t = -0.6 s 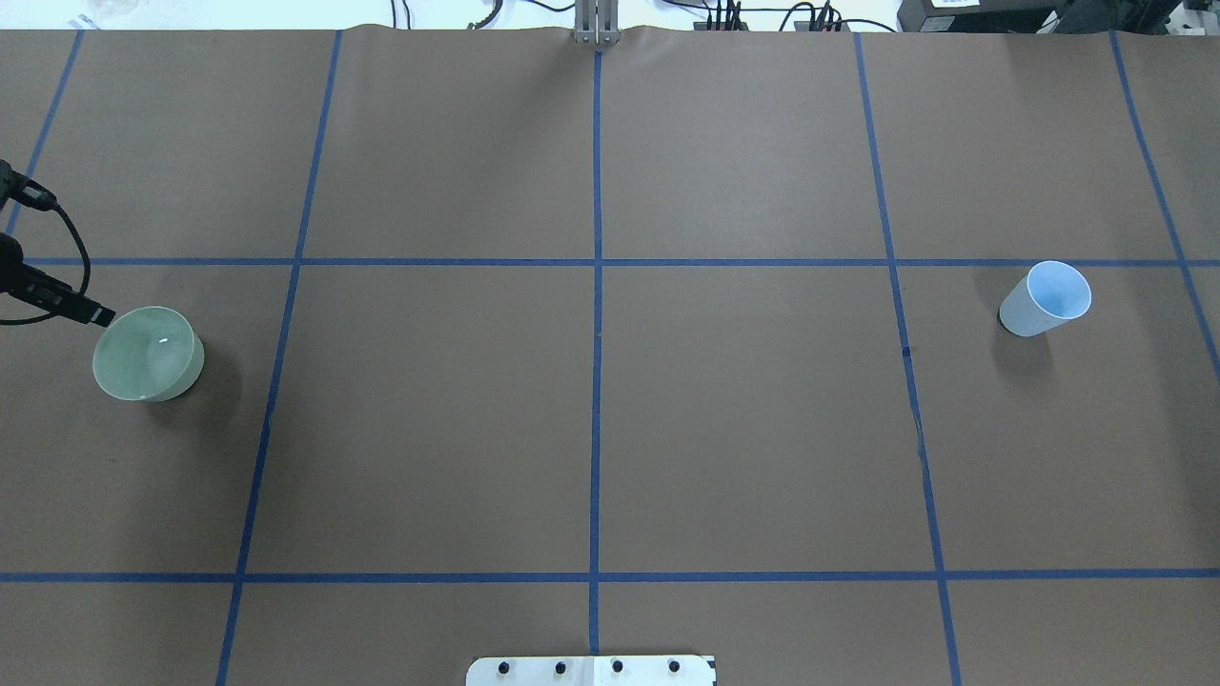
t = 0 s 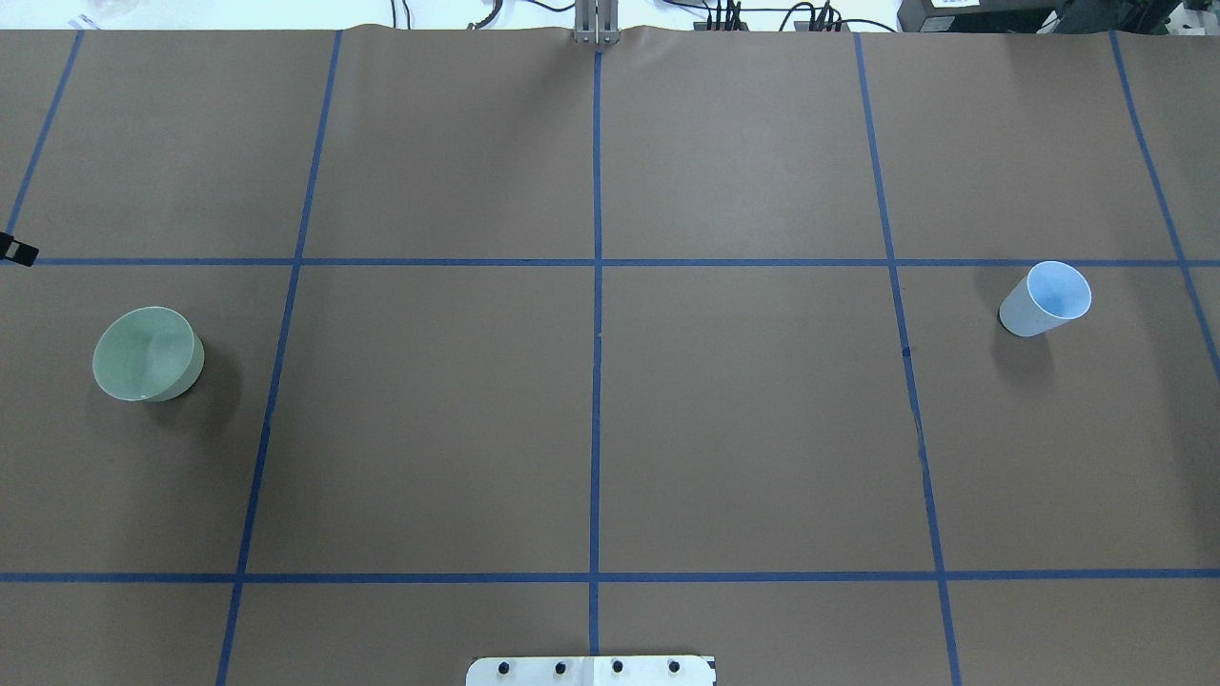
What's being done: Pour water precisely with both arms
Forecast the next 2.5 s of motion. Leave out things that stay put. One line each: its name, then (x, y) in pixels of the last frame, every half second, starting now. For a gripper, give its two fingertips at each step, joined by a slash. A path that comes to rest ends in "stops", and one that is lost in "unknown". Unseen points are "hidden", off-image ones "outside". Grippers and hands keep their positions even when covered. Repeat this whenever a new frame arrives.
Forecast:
robot's left gripper: outside/(31, 259) outside outside outside outside outside

